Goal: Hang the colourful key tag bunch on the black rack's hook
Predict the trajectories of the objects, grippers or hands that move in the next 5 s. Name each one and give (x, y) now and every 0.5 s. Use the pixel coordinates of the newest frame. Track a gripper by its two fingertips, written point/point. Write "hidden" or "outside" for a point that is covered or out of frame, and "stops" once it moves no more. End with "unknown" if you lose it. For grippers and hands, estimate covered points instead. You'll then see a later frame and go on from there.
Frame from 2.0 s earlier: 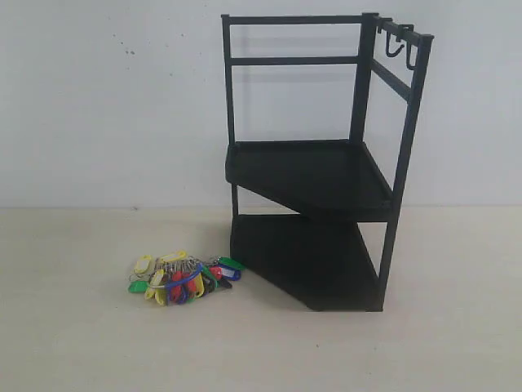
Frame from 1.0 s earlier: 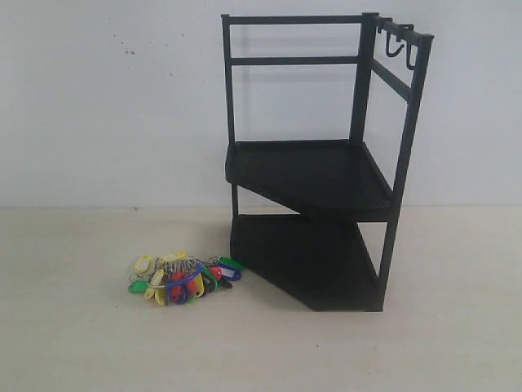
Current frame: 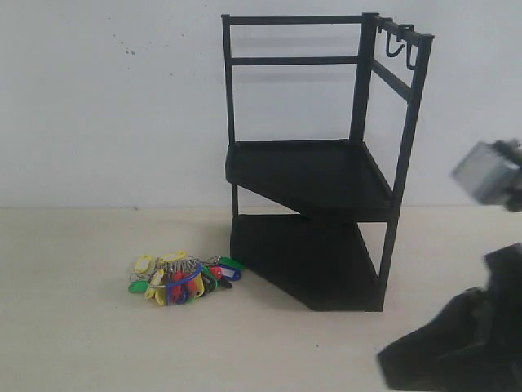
colourful key tag bunch: (184, 278) (184, 278) (184, 278) (184, 278) (184, 279) (184, 279) (197, 281) (204, 277) (194, 262) (184, 246) (212, 215)
robot's right gripper: (391, 361)/(392, 361) (224, 332)/(225, 332) (173, 272)/(173, 272) (170, 289)/(189, 276) (157, 299)/(176, 270) (169, 301)/(181, 269) (179, 303)/(187, 273) (183, 291)/(184, 287) (169, 259)/(170, 255) (163, 210)/(165, 207) (126, 177)/(130, 173)

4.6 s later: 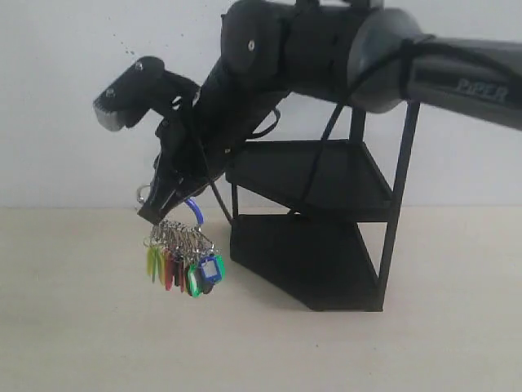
colourful key tag bunch: (182, 243) (219, 208) (256, 173) (294, 137) (372, 105) (431, 97) (489, 88) (449, 99) (417, 113) (408, 136) (391, 143)
robot's right gripper: (162, 195)/(164, 192) (129, 157)/(133, 153) (253, 39)/(257, 36) (302, 7)/(306, 4) outside outside outside (435, 37)/(439, 36) (423, 39)/(427, 38) (415, 41)/(435, 36) (437, 17)/(465, 11)

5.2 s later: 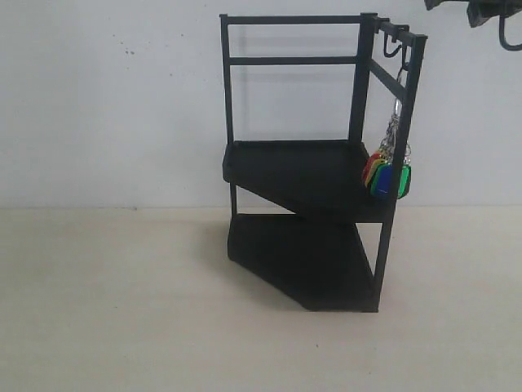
robot's right gripper: (464, 18)/(492, 11) outside outside outside outside (435, 336)/(435, 336) outside outside stops

